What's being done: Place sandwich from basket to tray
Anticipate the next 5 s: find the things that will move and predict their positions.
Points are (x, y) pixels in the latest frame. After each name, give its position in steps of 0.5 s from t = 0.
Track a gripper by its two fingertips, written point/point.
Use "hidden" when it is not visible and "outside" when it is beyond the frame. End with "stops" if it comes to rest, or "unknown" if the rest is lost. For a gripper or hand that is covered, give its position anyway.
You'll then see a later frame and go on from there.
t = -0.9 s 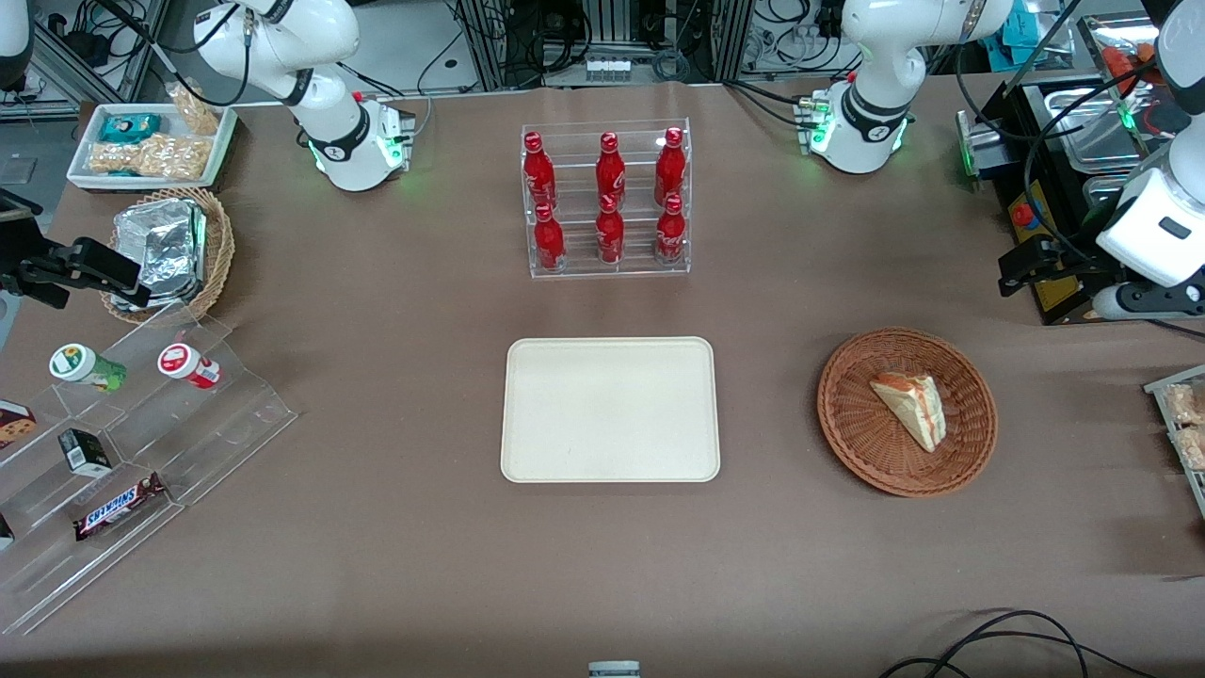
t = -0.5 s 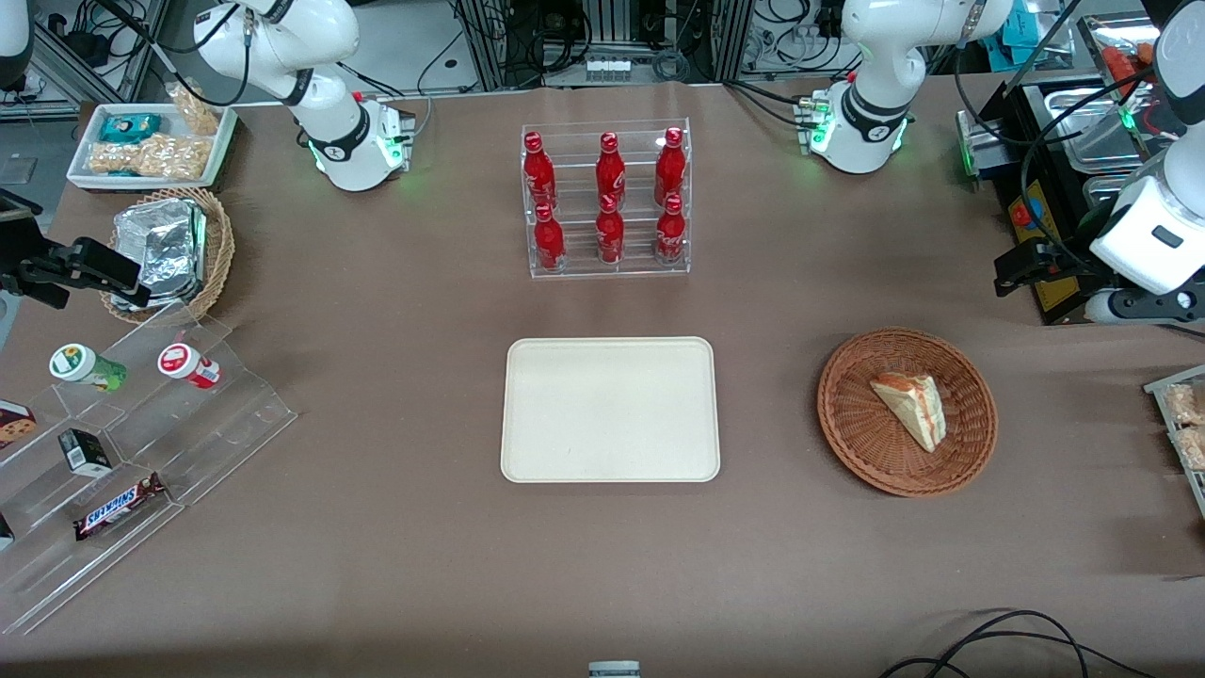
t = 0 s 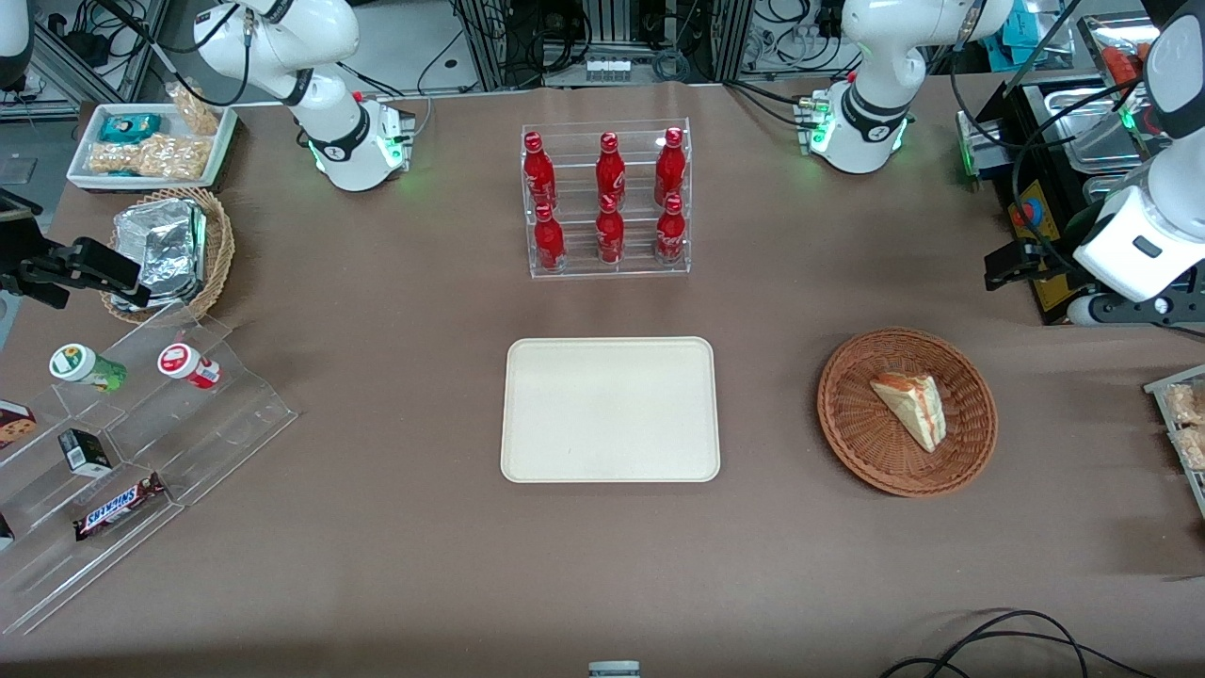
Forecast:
wrapped triangular sandwich: (911, 407) (911, 407) (911, 407) (913, 404) (916, 395) (858, 390) (714, 409) (622, 412) (609, 411) stops
gripper: (990, 284)/(1065, 282) (955, 331)/(1021, 330) (912, 388)/(965, 375) (901, 414)/(933, 379) (920, 379)/(932, 367) (859, 376)/(866, 372) (704, 385)/(712, 383) (615, 391)/(623, 390) (608, 390)/(616, 389) (589, 382)/(627, 377) (658, 351)/(718, 336)

